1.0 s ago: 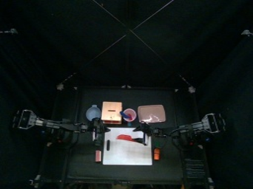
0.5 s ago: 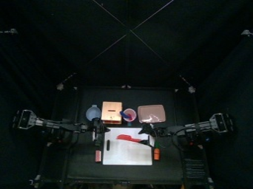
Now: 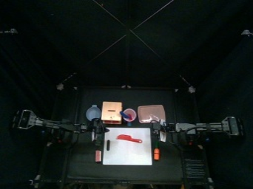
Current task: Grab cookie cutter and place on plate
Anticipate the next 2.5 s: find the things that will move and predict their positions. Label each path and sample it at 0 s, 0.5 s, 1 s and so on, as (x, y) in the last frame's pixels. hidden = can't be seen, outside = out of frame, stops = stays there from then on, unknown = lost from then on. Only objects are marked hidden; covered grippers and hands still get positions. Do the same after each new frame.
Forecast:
robot's right gripper: (153, 132) (156, 129) (156, 130) (156, 130) (153, 127) (154, 113)

